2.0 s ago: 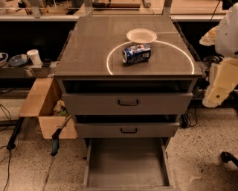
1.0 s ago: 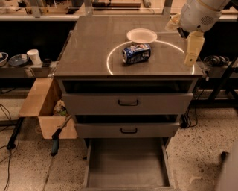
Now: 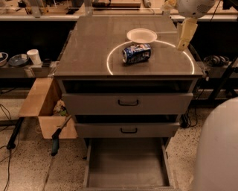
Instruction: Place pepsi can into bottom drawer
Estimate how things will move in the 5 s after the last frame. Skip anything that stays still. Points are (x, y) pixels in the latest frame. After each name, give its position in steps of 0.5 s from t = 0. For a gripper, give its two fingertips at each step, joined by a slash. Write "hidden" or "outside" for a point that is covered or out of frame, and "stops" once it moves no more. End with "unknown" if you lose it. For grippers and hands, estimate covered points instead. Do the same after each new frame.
robot gripper: (180, 50)/(162, 9) (177, 51)/(159, 10) (172, 52)/(153, 10) (162, 52)/(142, 12) (155, 53)/(136, 14) (153, 54)/(134, 15) (154, 57)/(132, 17) (152, 63)/(132, 26) (149, 67)/(131, 32) (146, 70)/(130, 40) (146, 69)/(132, 46)

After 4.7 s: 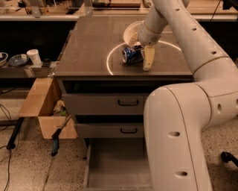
blue pepsi can: (137, 54) (137, 54) (137, 55) (137, 55) (137, 52) (137, 49) (138, 46) (139, 46) (146, 48) (152, 51) (152, 57)
robot gripper: (147, 70)/(131, 44) (146, 69)/(133, 47) (145, 69)/(134, 50) (145, 69)/(134, 49) (143, 67)/(134, 47) (139, 60)/(135, 44) (141, 57)/(136, 42) (141, 57)/(137, 42) (147, 60)/(143, 42) (153, 64)/(148, 44) (153, 71)/(148, 50)

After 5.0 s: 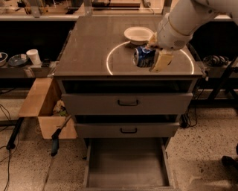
blue pepsi can: (152, 57) (150, 62) (147, 65) (146, 67) (150, 68) (155, 73) (158, 84) (155, 96) (154, 100) (158, 114) (161, 130)
robot gripper: (153, 71)/(148, 50) (150, 74)/(146, 55) (148, 77)/(144, 59) (147, 79)/(144, 61) (151, 81)/(147, 61) (156, 86)/(152, 65) (158, 97)/(154, 75) (156, 108)/(152, 88) (155, 112)/(151, 93) (159, 128)/(155, 106) (161, 144)/(157, 122)

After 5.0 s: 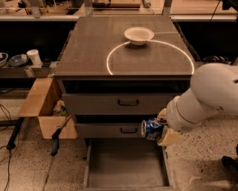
blue pepsi can: (161, 130) (156, 132) (154, 131) (156, 140) (156, 149) (154, 155) (149, 159) (146, 160) (143, 160) stops
robot gripper: (161, 144)/(157, 122) (157, 144)/(154, 124) (154, 142)/(152, 123) (156, 151)/(154, 132) (155, 160)/(153, 140) (154, 167)/(152, 146) (150, 170)/(148, 150) (146, 171)/(145, 152) (144, 171)/(142, 153) stops

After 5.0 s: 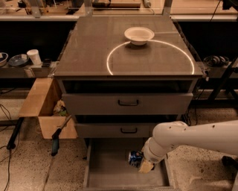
blue pepsi can: (142, 161) (142, 161) (140, 161) (138, 159) (136, 157) hidden hidden hidden hidden hidden hidden
robot gripper: (142, 172)/(141, 154) (142, 172)/(142, 154) (139, 171)/(140, 154) (137, 169)/(138, 153) (135, 167)/(137, 151) (137, 167)/(139, 152) (138, 167)/(141, 152) (141, 168)/(143, 154) (141, 171)/(143, 151) (142, 175)/(144, 148) (143, 178)/(144, 145)

